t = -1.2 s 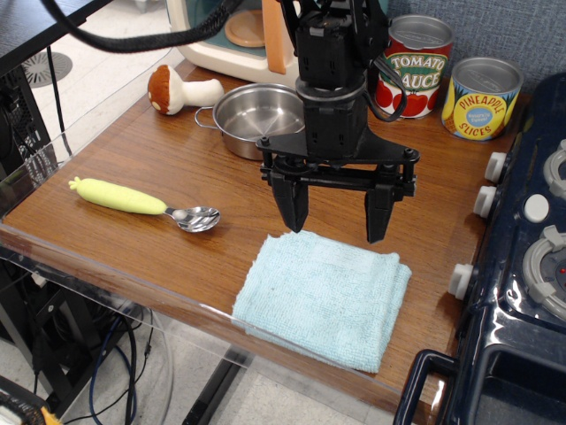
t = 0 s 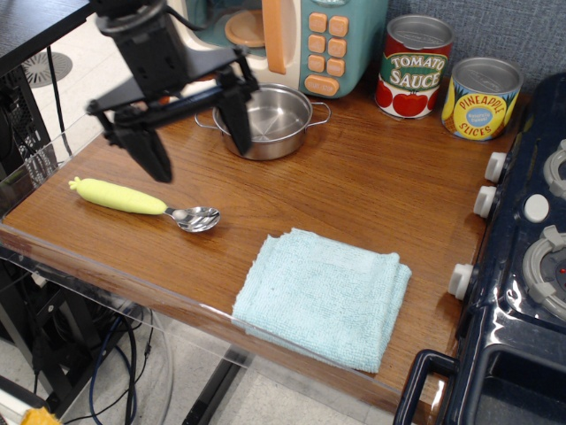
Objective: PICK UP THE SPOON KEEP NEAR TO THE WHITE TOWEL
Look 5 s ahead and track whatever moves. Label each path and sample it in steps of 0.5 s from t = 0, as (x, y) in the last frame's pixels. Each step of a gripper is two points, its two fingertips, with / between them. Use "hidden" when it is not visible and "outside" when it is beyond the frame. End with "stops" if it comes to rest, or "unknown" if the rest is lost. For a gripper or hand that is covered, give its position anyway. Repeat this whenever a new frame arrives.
spoon with yellow-green handle: (144, 204) (144, 204) (144, 204) (144, 204) (146, 206) (178, 154) (209, 101) (283, 100) (359, 138) (391, 174) (411, 192)
black robot gripper: (165, 182)/(245, 153) (103, 173)/(169, 138) (73, 191)/(123, 156) (74, 214)/(121, 183) (100, 207)/(124, 189) (132, 153)/(159, 133) (163, 99)/(194, 77) (247, 91)/(281, 75) (335, 120)/(371, 112) (373, 152)/(409, 150) (394, 169)/(429, 168)

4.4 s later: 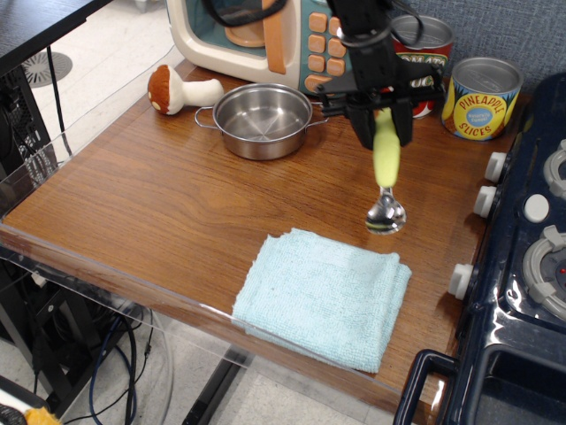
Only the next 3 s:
spoon with yellow-green handle: (386, 171) (407, 189) (420, 199) stops
black robot gripper: (369, 149)/(405, 146) (390, 165)/(425, 164) (401, 172)/(444, 171) (396, 164)/(460, 159) (381, 104)/(454, 92) (376, 102)/(449, 89) (371, 99)/(445, 85)

